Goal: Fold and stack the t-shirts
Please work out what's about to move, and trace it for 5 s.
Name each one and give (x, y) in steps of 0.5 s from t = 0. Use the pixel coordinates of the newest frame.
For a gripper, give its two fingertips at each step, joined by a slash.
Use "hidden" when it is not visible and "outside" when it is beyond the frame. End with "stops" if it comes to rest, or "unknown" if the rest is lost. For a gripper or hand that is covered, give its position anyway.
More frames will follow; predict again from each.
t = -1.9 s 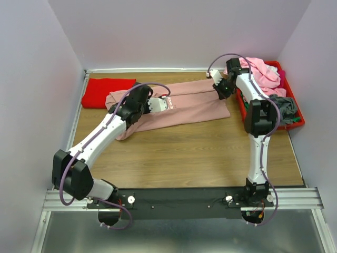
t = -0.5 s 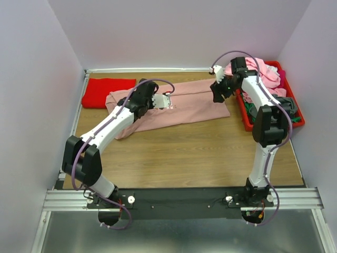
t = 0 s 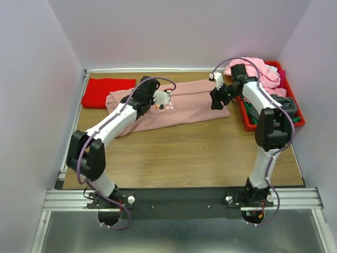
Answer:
robot's left gripper: (136, 93)/(136, 93) (138, 91)/(138, 91) (138, 88)/(138, 88) (139, 88)/(139, 88) (140, 85)/(140, 85) (141, 82)/(141, 82) (135, 69)/(139, 81) (100, 76)/(123, 79) (102, 109)/(123, 111) (95, 113)/(117, 114) (96, 112)/(118, 113)
robot's right gripper: (211, 109)/(216, 102) (210, 110)/(215, 103) (210, 111)/(215, 105) (210, 112)/(215, 105) (210, 112)/(215, 105) (210, 112)/(215, 105) (210, 114)/(215, 107) (195, 117)/(198, 110) (161, 107)/(164, 105) (152, 108)/(154, 107) (151, 109)/(154, 108)

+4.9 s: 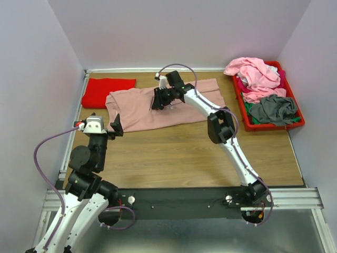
robot's right gripper: (151, 109)/(154, 108) (151, 109)/(151, 109) (155, 107)/(155, 107) (158, 109)/(158, 109) (157, 107)/(157, 107) (148, 118)/(148, 118) (150, 122)/(152, 119) (152, 104)/(156, 101) (150, 110)/(155, 108) (150, 108)/(151, 107) (145, 106)/(145, 106)

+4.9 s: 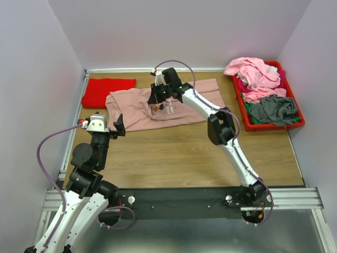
robot's right gripper: (148, 104)/(148, 104) (128, 127)/(130, 124) (135, 117)/(138, 112) (137, 118)/(139, 113) (138, 120)/(139, 117) (139, 116)/(139, 116) (142, 107)/(142, 107) (149, 104)/(149, 104) (153, 99)/(153, 99) (156, 102)/(157, 101) (160, 99)/(162, 97)

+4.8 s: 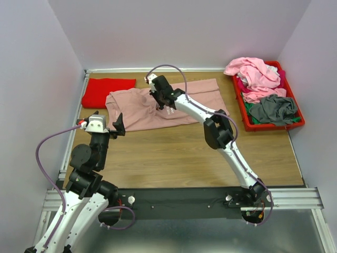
robot's left gripper: (99, 111)/(121, 112) (115, 101)/(132, 104) (115, 101)/(134, 106) (113, 104)/(132, 108) (113, 104)/(132, 108) (113, 104)/(132, 108) (113, 104)/(132, 108) (113, 104)/(132, 108) (114, 105)/(133, 108) (113, 125)/(123, 115) (105, 133)/(109, 123)
robot's right gripper: (159, 101)/(161, 100) (159, 97)/(162, 95) (157, 101)/(160, 100) (154, 101)/(158, 101) (155, 102)/(156, 102) (156, 102)/(156, 102) (157, 100)/(157, 100) (158, 97)/(158, 97) (161, 97)/(163, 97) (173, 102)/(181, 91) (190, 123)/(194, 111)

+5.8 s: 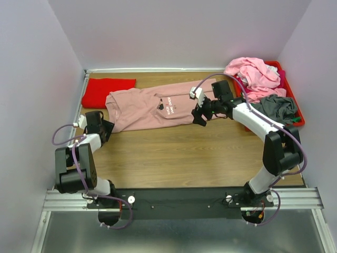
dusty pink printed t-shirt: (166, 106) (166, 106) (165, 106) (165, 107) (165, 107) (164, 107) (165, 108) (167, 112) (172, 119) (173, 124) (173, 124)
folded red t-shirt: (108, 93) (108, 93) (108, 93) (108, 93) (108, 93) (108, 93) (108, 93) (111, 94) (116, 95) (119, 95) (119, 95)
robot's left gripper: (109, 133)/(112, 125) (111, 130)/(111, 130) (106, 128)/(106, 128) (106, 128)/(106, 128) (106, 128)/(106, 128) (106, 128)/(106, 128) (106, 128)/(106, 128) (106, 128)/(106, 128) (106, 128)/(106, 128) (101, 126)/(108, 117) (95, 101)/(104, 95)
robot's right gripper: (193, 122)/(198, 110) (199, 122)/(204, 111) (212, 124)/(215, 112) (216, 121)/(217, 114) (224, 125)/(224, 125) (222, 127)/(224, 114) (218, 118)/(218, 117) (225, 128)/(225, 128) (232, 143)/(232, 143) (231, 151)/(234, 138) (206, 121)/(210, 111)

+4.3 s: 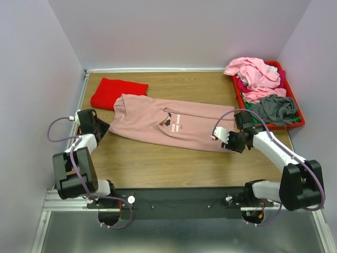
dusty pink printed t-shirt: (173, 123) (173, 124) (173, 124) (173, 124) (173, 124) (174, 124) (177, 124) (181, 124) (183, 125) stops
robot's left gripper: (106, 128)/(108, 124) (94, 111)/(103, 103) (100, 95)/(107, 91) (99, 89)/(106, 86) (103, 90)/(108, 88) (104, 94)/(107, 92) (104, 94)/(107, 92) (104, 94)/(107, 92) (100, 93)/(103, 91) (97, 78)/(102, 75) (115, 88)/(118, 87)
robot's right gripper: (232, 150)/(233, 144) (215, 128)/(220, 116) (194, 104)/(199, 99) (193, 105)/(198, 101) (195, 105)/(197, 103) (197, 105)/(197, 105) (204, 106)/(204, 106) (215, 112)/(215, 112) (217, 112)/(218, 112) (213, 104)/(218, 102) (211, 104)/(216, 102)

